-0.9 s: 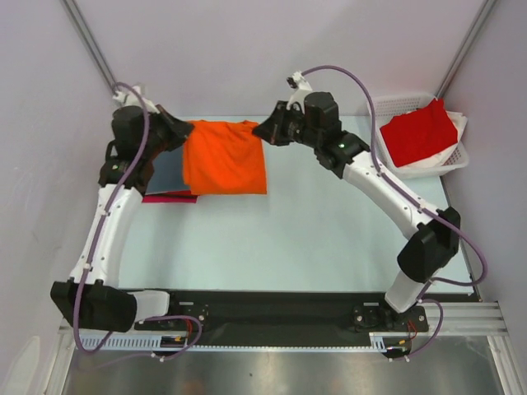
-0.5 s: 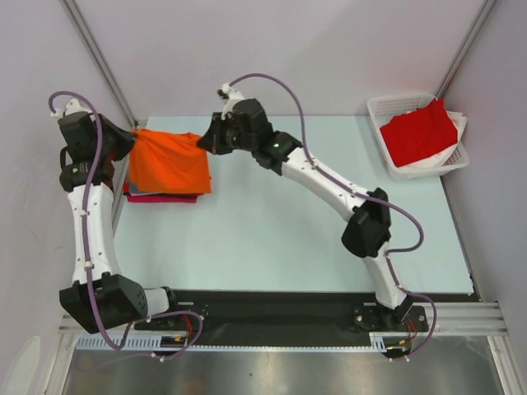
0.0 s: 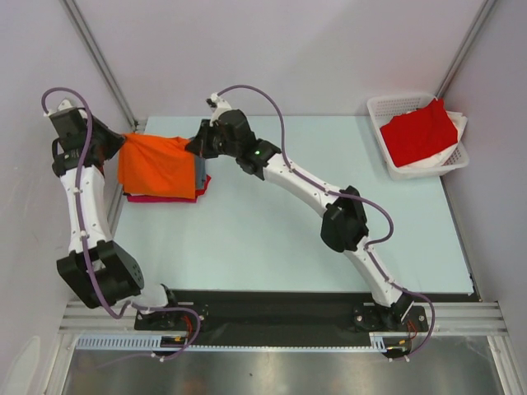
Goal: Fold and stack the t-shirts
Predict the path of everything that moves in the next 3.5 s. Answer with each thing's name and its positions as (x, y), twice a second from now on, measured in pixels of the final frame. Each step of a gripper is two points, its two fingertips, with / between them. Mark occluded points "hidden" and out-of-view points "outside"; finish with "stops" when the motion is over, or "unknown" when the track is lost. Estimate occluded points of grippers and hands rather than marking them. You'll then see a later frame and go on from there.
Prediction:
robot's left gripper: (123, 138)/(123, 138) (121, 130)/(121, 130) (132, 133)/(132, 133) (129, 135)/(142, 116) (150, 126)/(169, 108) (201, 183)/(225, 177) (204, 225)/(228, 225) (202, 224)/(226, 225)
robot's right gripper: (188, 148)/(188, 148) (188, 133)/(188, 133) (194, 134)/(195, 135) (199, 132)/(216, 134) (230, 127)/(251, 126) (321, 177)/(346, 180) (348, 218)/(373, 224) (345, 223)/(370, 229)

